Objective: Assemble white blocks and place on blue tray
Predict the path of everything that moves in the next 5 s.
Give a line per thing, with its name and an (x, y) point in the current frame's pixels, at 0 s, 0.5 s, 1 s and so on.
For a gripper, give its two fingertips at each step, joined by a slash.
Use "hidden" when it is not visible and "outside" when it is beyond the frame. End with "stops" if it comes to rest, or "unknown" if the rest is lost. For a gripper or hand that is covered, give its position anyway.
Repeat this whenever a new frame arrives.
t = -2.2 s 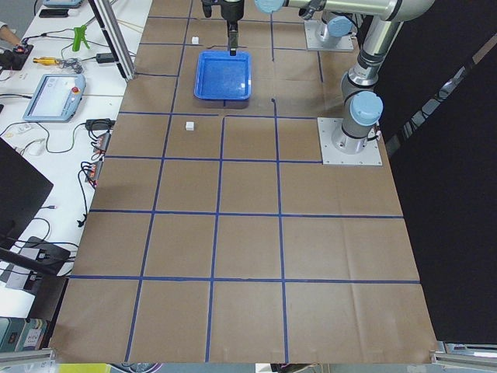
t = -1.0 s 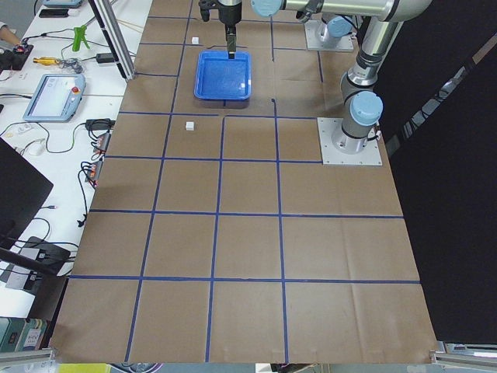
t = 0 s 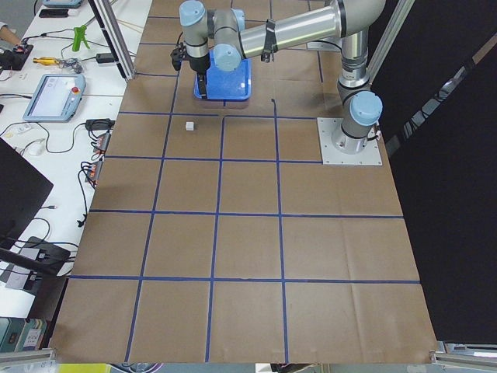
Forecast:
white block: (189, 126) (189, 126) (189, 126) (189, 126) (189, 122) (188, 118) (190, 110) (201, 89) (211, 77) (222, 74) (225, 75)
robot's left gripper: (206, 97)/(205, 82) (201, 119)/(202, 103) (198, 128)/(200, 113) (193, 131)/(194, 117) (192, 131)/(193, 122) (191, 128)/(192, 122) (190, 115)/(194, 111) (198, 88)/(205, 86) (215, 74)/(221, 74) (221, 77)/(228, 77) (223, 84)/(229, 84)
robot's right gripper: outside outside outside outside (202, 4)/(185, 4) (209, 23)/(193, 23) (207, 34)/(191, 33) (207, 40)/(191, 38) (205, 42)/(190, 40) (202, 43)/(193, 42) (201, 43)/(191, 41)

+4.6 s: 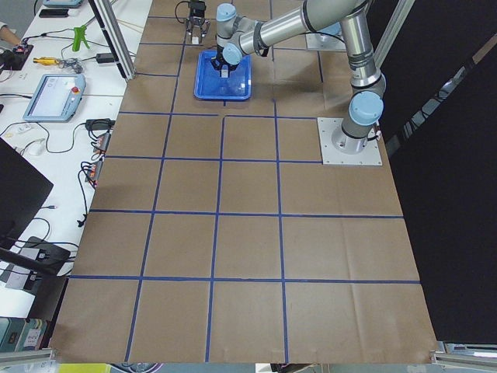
white block: (195, 40) (195, 40) (195, 40) (195, 40) (194, 38) (193, 36) (195, 34) (202, 46) (211, 58) (221, 65) (225, 69)
robot's left gripper: (222, 79)/(229, 79) (223, 85)/(229, 84) (222, 84)/(228, 84) (223, 83)/(229, 82) (221, 83)/(230, 82) (213, 75)/(230, 75) (203, 62)/(222, 61) (200, 58)/(219, 53) (208, 62)/(218, 51) (219, 60)/(220, 47) (229, 56)/(227, 42)
robot's right gripper: (202, 43)/(192, 42) (201, 43)/(191, 41) (200, 44)/(191, 42) (199, 44)/(192, 43) (197, 42)/(191, 41) (197, 38)/(191, 37) (199, 38)/(193, 37) (205, 47)/(198, 46) (215, 62)/(209, 62) (225, 69)/(219, 68) (230, 73)/(223, 73)

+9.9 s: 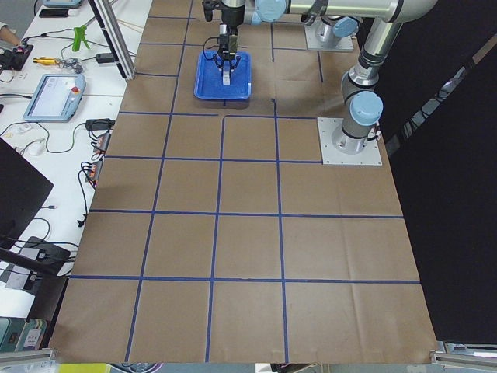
robot's right gripper: (230, 79)/(224, 78) (230, 79)/(224, 78) (230, 79)/(224, 79) (231, 79)/(224, 79) (231, 79)/(224, 79) (231, 80)/(225, 79) (231, 80)/(224, 79) (231, 80)/(224, 79) (231, 80)/(224, 79) (234, 79)/(221, 78) (231, 72)/(214, 70)

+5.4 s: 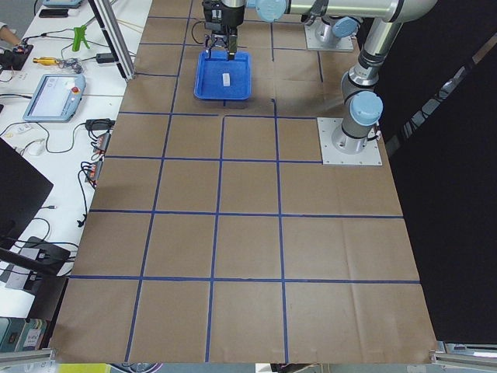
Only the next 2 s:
robot's right gripper: (227, 58)/(211, 55) (223, 35)/(212, 29) (227, 17)/(223, 8) (232, 7)/outside outside

